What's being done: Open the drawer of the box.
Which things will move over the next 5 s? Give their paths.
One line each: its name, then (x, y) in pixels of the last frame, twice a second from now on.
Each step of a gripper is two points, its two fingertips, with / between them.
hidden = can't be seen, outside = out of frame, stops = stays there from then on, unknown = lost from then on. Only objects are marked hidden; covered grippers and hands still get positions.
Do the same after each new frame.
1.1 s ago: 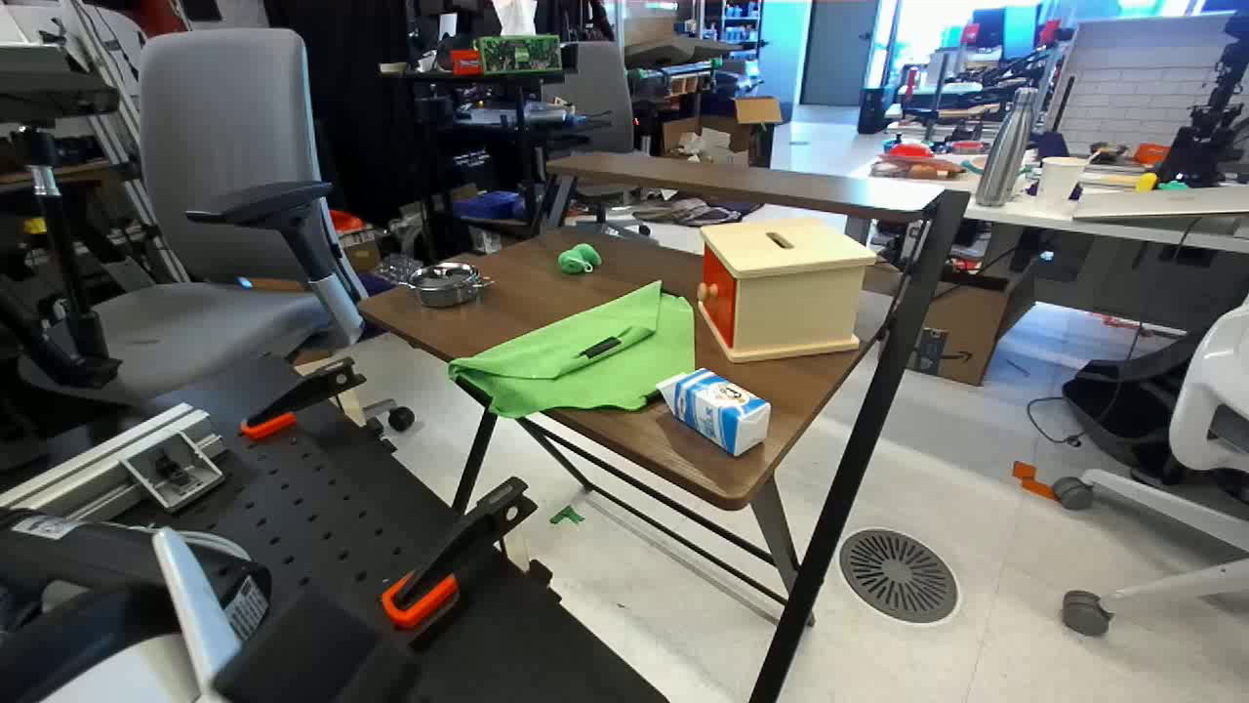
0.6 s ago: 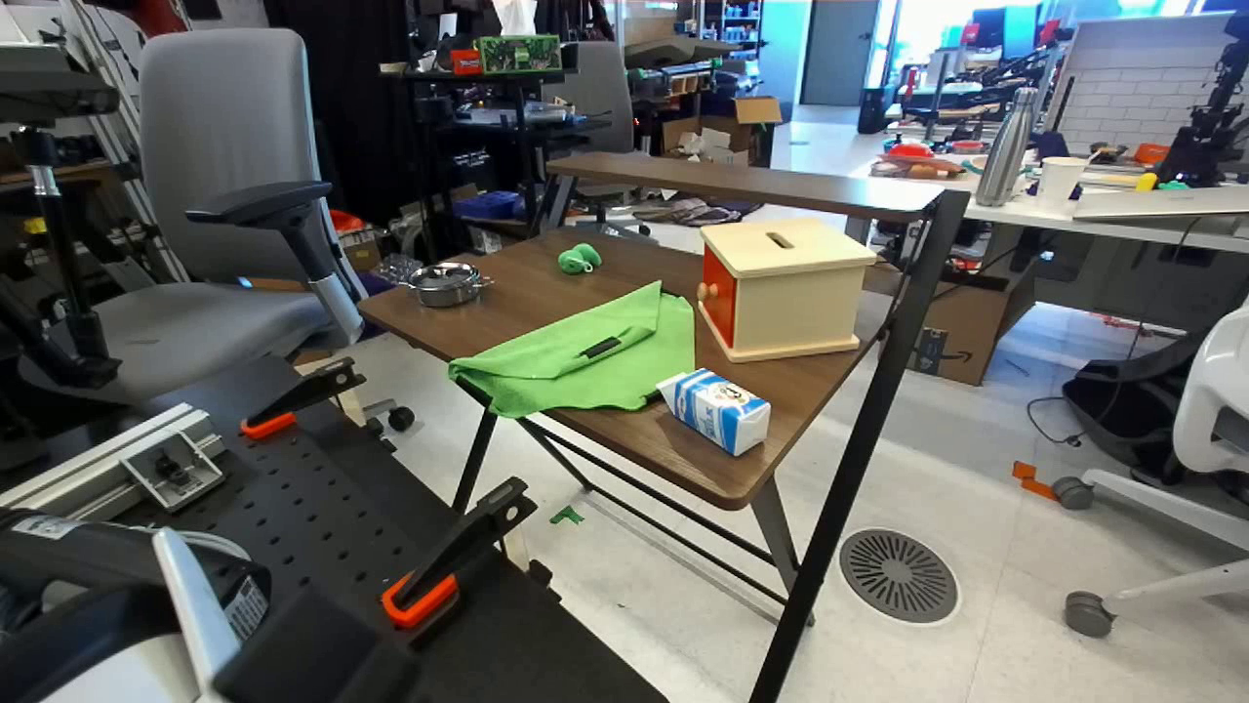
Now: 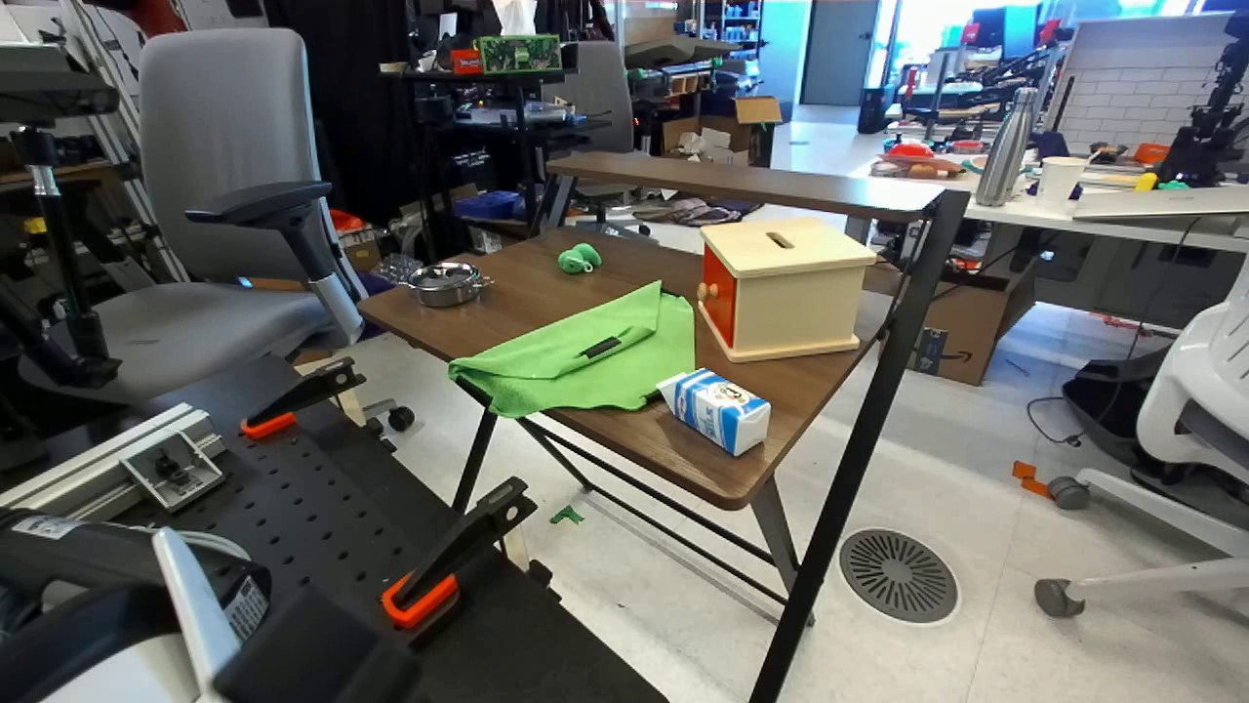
gripper: outside/(252, 13) (349, 55)/(358, 56) (436, 135)/(445, 128) (492, 212)/(501, 197) (536, 258)/(543, 238) (572, 277)/(578, 256) (620, 282)/(622, 258) (650, 284)/(649, 259) (675, 293)/(671, 267) (691, 295)/(683, 269) (706, 303)/(696, 276)

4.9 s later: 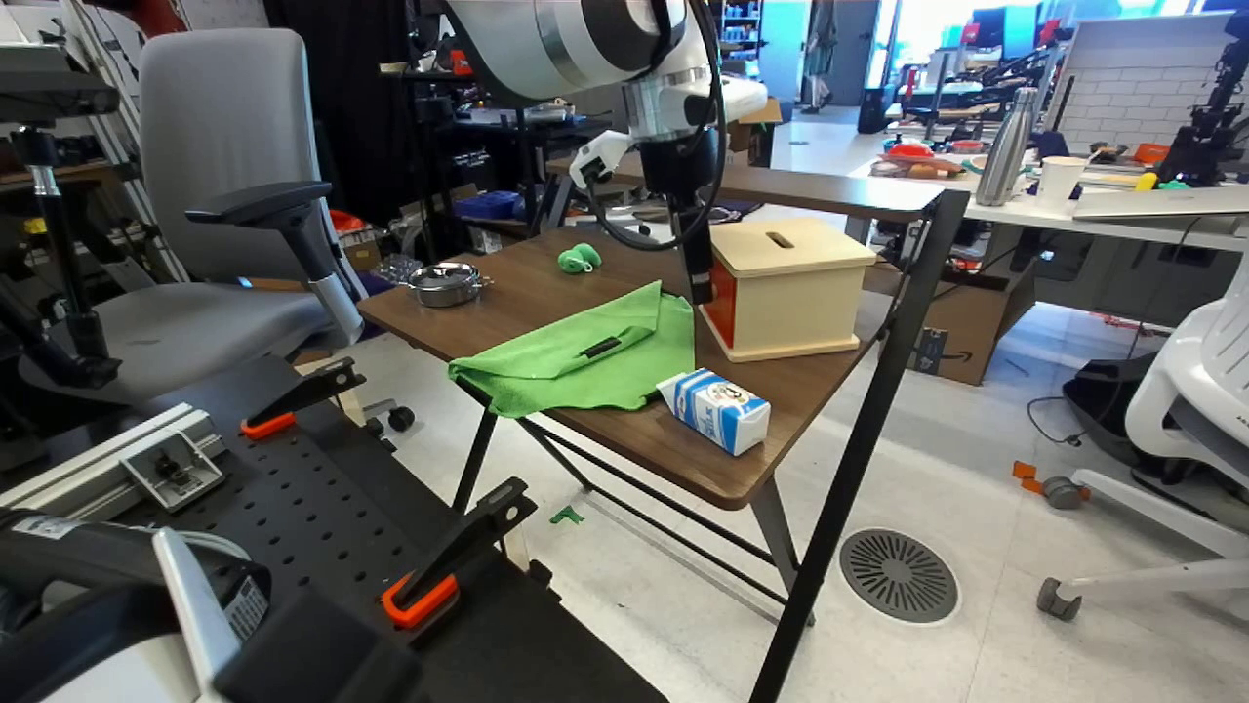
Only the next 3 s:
wooden drawer with red front: (761, 297) (761, 297) (761, 297) (758, 297) (756, 297) (734, 298) (709, 300)
white office chair: (1202, 434) (1202, 434) (1202, 434) (1202, 434) (1202, 434) (1185, 418) (1165, 401)
gripper: (705, 302)/(695, 275) (707, 309)/(697, 283) (706, 308)/(701, 296) (704, 306)/(700, 297) (697, 306)/(693, 297) (675, 309)/(671, 300) (643, 314)/(640, 305)

